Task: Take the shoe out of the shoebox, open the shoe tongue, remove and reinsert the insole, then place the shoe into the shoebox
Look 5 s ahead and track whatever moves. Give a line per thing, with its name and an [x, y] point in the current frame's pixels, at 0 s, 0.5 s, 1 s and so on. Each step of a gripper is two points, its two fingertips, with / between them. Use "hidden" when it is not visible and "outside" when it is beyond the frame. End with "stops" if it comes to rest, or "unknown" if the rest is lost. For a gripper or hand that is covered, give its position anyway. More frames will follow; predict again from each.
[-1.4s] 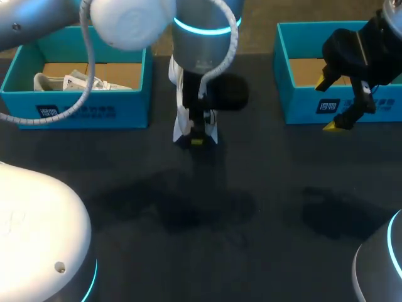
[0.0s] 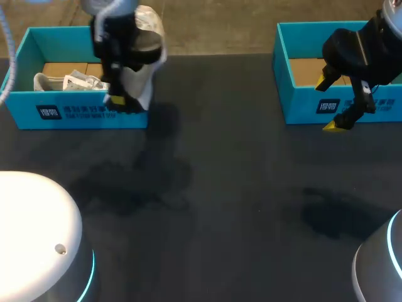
white and beige sneaker: [135, 60] [103, 48] [70, 36] [43, 23] [40, 18] [37, 17] [35, 10] [34, 6] [41, 9] [52, 15] [60, 20]
robot's left gripper: [124, 100]/[122, 104] [78, 82]/[75, 86] [36, 71]/[33, 75] [18, 50]/[15, 53] [17, 43]/[14, 46] [15, 42]/[12, 45] [10, 32]/[8, 35] [7, 22]/[3, 25] outside outside [2, 23]/outside

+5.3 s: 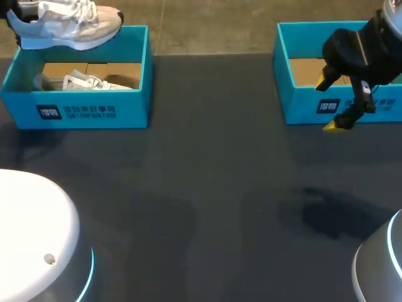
white and beige sneaker: [66, 24] [73, 35] [80, 45] [88, 52] [92, 57] [94, 61] stops
robot's left gripper: [15, 24]/[9, 23] [23, 34]/[17, 33] [34, 44]/[29, 43] [45, 51]/[40, 50] [51, 57]/[46, 56] [53, 62]/[48, 61] [55, 64]/[48, 63] [57, 58]/[45, 57] [53, 50]/[42, 49] [46, 55]/[32, 53] [34, 75]/[18, 73]

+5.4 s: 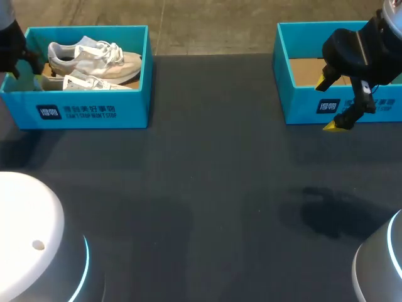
white sneaker with black logo: [85, 92] [85, 92] [85, 92] [83, 87] [82, 81] [76, 71] [65, 53] [56, 37] [60, 38] [64, 39] [78, 48]
robot's left gripper: [39, 79]/[19, 77] [45, 83]/[27, 82] [46, 89]/[27, 87] [46, 95]/[33, 93] [43, 93]/[35, 92] [33, 75]/[28, 75] [20, 54]/[16, 54] [10, 39]/[6, 39] [10, 40]/[6, 40] [12, 39]/[7, 39] [27, 49]/[23, 49]

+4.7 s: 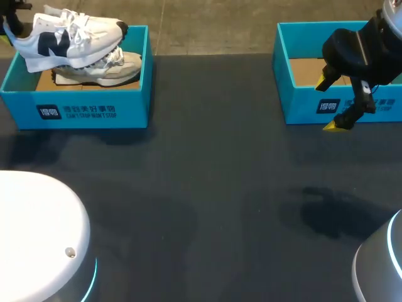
white sneaker with black logo: [66, 40] [86, 54] [113, 71] [141, 88] [169, 106] [191, 125] [198, 141] [200, 158] [202, 174] [204, 183] [205, 187]
robot's left gripper: [16, 43]/[12, 43] [34, 55]/[29, 55] [55, 73]/[51, 72] [87, 86]/[82, 85] [105, 103]/[100, 102] [128, 121]/[123, 121] [135, 136]/[130, 136] [136, 155]/[131, 155] [141, 172]/[137, 173] [145, 181]/[140, 181] [150, 184]/[140, 184]

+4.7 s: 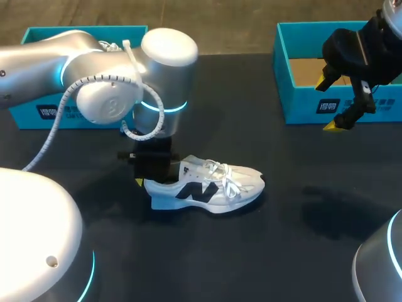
robot's left gripper: [145, 183]/[141, 183] [159, 180]/[139, 181] [159, 153]/[125, 164] [138, 146]/[106, 162] [132, 145]/[104, 168] [114, 144]/[94, 175] [114, 151]/[99, 181] [115, 150]/[99, 179] [108, 141]/[96, 171] [120, 152]/[114, 182] [146, 159]/[140, 188]

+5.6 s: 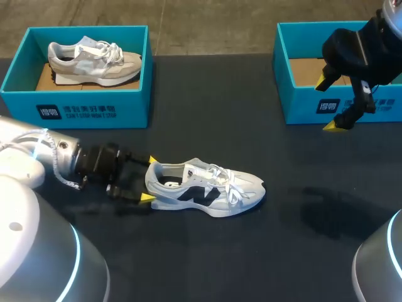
white sneaker with black logo: [205, 189] [205, 189] [204, 187] [200, 185] stops
robot's left gripper: [160, 169]/[154, 197] [166, 174]/[161, 201] [167, 177]/[163, 200] [161, 177]/[160, 201] stops
robot's right gripper: [328, 129]/[320, 93] [328, 129]/[320, 93] [328, 129]/[320, 93] [328, 129]/[320, 93] [328, 129]/[320, 93] [321, 127]/[321, 92] [288, 125]/[302, 97] [254, 128]/[280, 105] [242, 127]/[268, 104] [222, 122]/[259, 109] [195, 135]/[233, 129]

